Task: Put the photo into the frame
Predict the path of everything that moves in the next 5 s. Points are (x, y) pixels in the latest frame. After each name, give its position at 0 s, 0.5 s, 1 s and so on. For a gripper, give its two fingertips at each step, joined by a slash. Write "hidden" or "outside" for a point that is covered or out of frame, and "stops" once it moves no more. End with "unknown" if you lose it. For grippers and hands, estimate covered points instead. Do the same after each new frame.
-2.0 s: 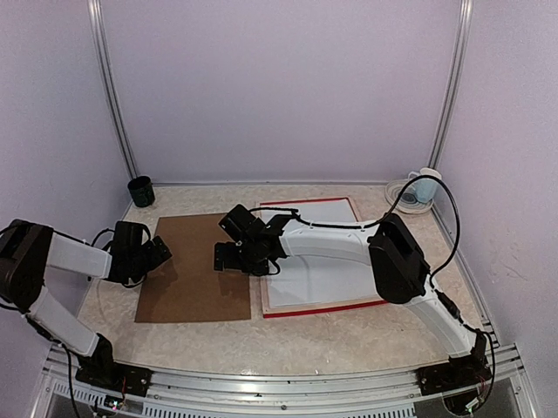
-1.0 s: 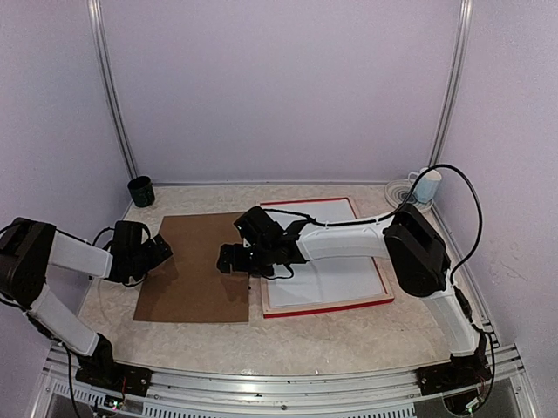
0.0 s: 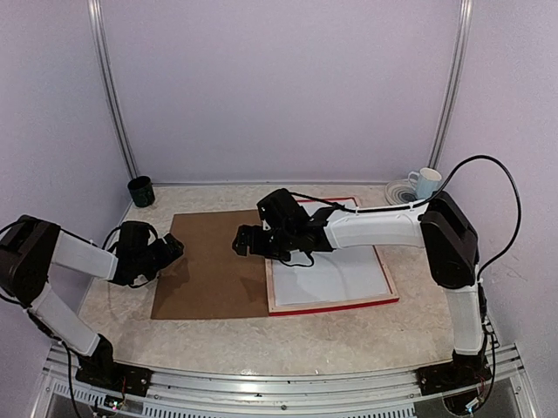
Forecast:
brown backing board: (214, 257) (214, 257) (214, 257) (213, 257) (212, 256) (213, 256) (217, 255) (226, 256) (236, 258) stops
robot's left gripper: (160, 263)/(182, 245) (158, 264)/(180, 246) (153, 266)/(174, 247) (153, 266)/(175, 247) (158, 262)/(179, 243) (160, 260)/(181, 242) (165, 262)/(186, 244) (172, 267)/(194, 249) (184, 269)/(207, 252) (184, 270)/(209, 253) (178, 278)/(204, 262)
robot's right gripper: (233, 247)/(264, 252) (222, 256)/(254, 259) (235, 266)/(269, 267) (239, 263)/(272, 266) (232, 259)/(264, 264) (233, 259)/(264, 264) (237, 252)/(268, 257) (245, 253)/(277, 258) (259, 250)/(290, 256) stops

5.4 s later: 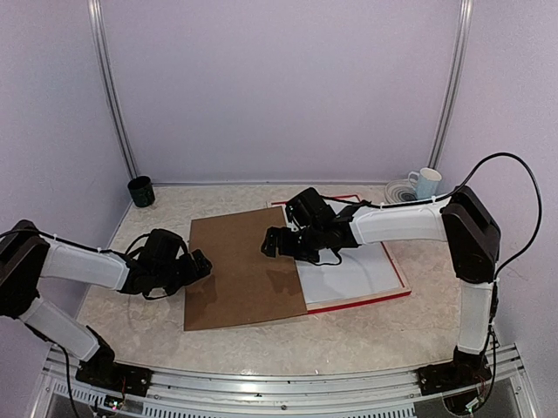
brown backing board: (241, 259) (241, 259) (241, 259) (241, 259) (234, 251) (224, 242) (206, 238) (202, 234) (205, 230) (213, 230) (226, 235)
robot's left gripper: (184, 281)/(210, 265) (185, 279)/(211, 264) (185, 279)/(211, 264) (185, 279)/(211, 264) (183, 279)/(210, 264) (183, 274)/(208, 257) (173, 271)/(198, 253) (169, 273)/(193, 254) (180, 277)/(204, 260) (187, 270)/(210, 253) (194, 261)/(219, 244)
robot's right gripper: (263, 249)/(294, 254) (265, 250)/(296, 256) (267, 256)/(298, 261) (264, 259)/(292, 265) (258, 238)/(282, 248) (235, 214)/(254, 227) (197, 201)/(214, 214) (185, 200)/(203, 212) (185, 201)/(203, 212) (189, 206)/(207, 217) (192, 210)/(208, 221)

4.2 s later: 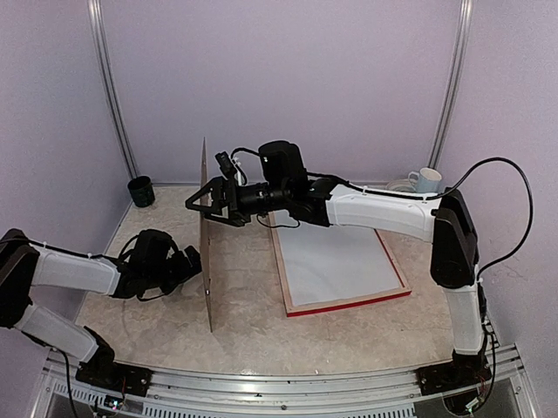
brown backing board: (206, 228) (219, 232) (233, 237) (238, 235) (242, 232) (244, 230) (238, 235) (236, 239) (233, 245) stops
robot's left gripper: (182, 277)/(206, 260) (194, 267)/(218, 250) (187, 249)/(211, 231) (179, 239)/(202, 220) (181, 222)/(200, 201) (193, 215)/(206, 193) (199, 210)/(208, 186) (194, 222)/(206, 199) (189, 235)/(198, 218) (184, 249)/(190, 239) (188, 248)/(190, 243)
robot's right gripper: (187, 206)/(205, 217) (189, 206)/(205, 217) (196, 220)/(213, 230) (206, 229)/(222, 239) (220, 232)/(236, 242) (229, 230)/(244, 241) (232, 230)/(247, 242) (236, 234)/(251, 245) (261, 234)/(277, 242) (316, 225)/(336, 232) (348, 234)/(369, 240)

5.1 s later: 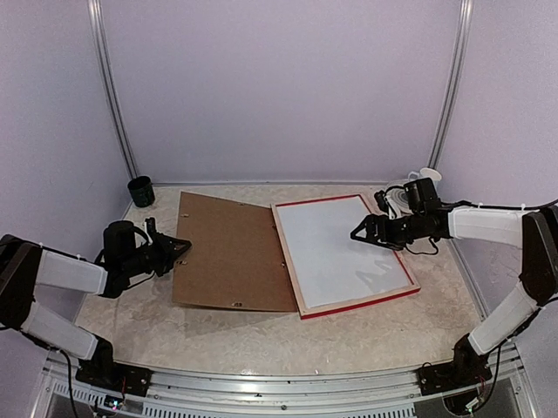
brown backing board: (232, 248) (234, 248) (230, 243) (226, 238) (223, 233) (223, 230) (223, 232) (225, 233) (231, 239) (241, 250) (254, 253)
red wooden frame with white photo: (338, 246) (339, 246) (338, 246) (337, 246) (328, 246) (312, 246) (306, 246) (298, 252) (290, 260) (284, 268) (283, 269)
robot's left gripper: (188, 247)/(190, 243) (189, 246)/(189, 245) (184, 241)/(184, 240) (177, 237)/(177, 237) (176, 230)/(176, 230) (175, 229)/(176, 229) (176, 232)/(176, 232) (176, 233)/(176, 232) (183, 235)/(183, 234) (192, 249)/(192, 248) (205, 254)/(205, 253)
robot's right gripper: (352, 235)/(373, 241) (370, 234)/(393, 241) (381, 233)/(405, 242) (375, 236)/(398, 244) (370, 241)/(390, 248) (353, 253)/(371, 255) (359, 259)/(368, 260) (360, 262)/(366, 263) (343, 277)/(350, 277) (349, 255)/(365, 256) (350, 242)/(369, 240)

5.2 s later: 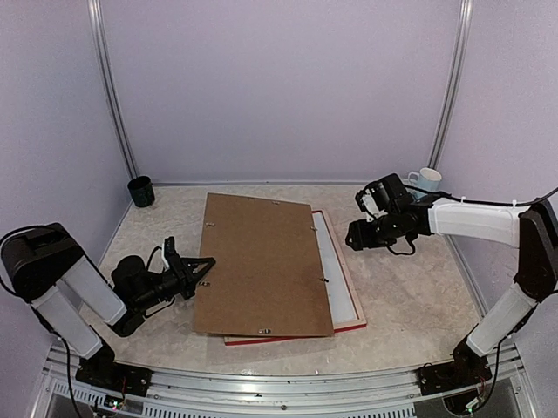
brown backing board: (262, 260) (270, 274) (272, 272) (274, 271) (275, 269) (275, 268) (276, 264) (273, 261) (272, 258) stops
robot's left gripper: (214, 261)/(214, 261) (224, 273)/(224, 273) (225, 275)/(225, 274) (226, 272)/(226, 271) (227, 270)/(227, 270) (226, 270)/(226, 269) (225, 264)/(225, 263) (224, 261)/(224, 261) stops
robot's right gripper: (346, 242)/(365, 240) (338, 238)/(358, 235) (335, 239)/(354, 234) (332, 240)/(351, 235) (331, 244)/(350, 238) (332, 253)/(350, 246) (338, 264)/(358, 257) (336, 277)/(356, 268) (336, 285)/(356, 277) (338, 274)/(359, 267) (340, 227)/(360, 226)

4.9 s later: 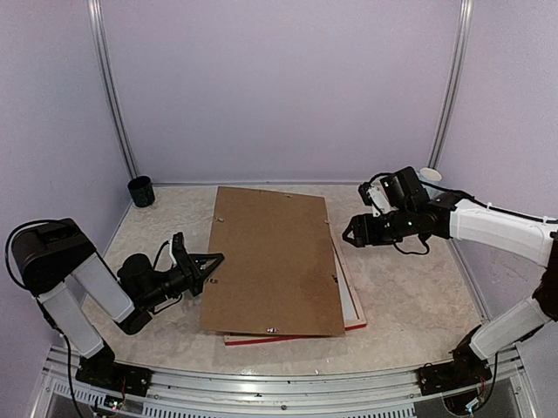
brown backing board: (273, 255) (276, 256) (276, 255) (276, 254) (276, 253) (276, 253) (277, 253) (277, 254) (278, 255) (280, 257) (283, 261)
robot's left gripper: (223, 257)/(223, 257) (224, 258)/(224, 257) (224, 257)/(224, 256) (224, 257)/(224, 256) (225, 256)/(225, 255) (225, 255)/(225, 255) (225, 255)/(225, 255) (227, 255)/(227, 255) (228, 257)/(227, 257) (228, 260)/(227, 255) (230, 271)/(230, 264)
robot's right gripper: (343, 237)/(363, 236) (341, 224)/(363, 221) (338, 223)/(358, 220) (334, 231)/(354, 226) (341, 237)/(361, 233) (348, 236)/(362, 241) (337, 243)/(343, 252) (328, 244)/(331, 252) (328, 251)/(328, 254) (330, 253)/(330, 255) (334, 250)/(335, 252)

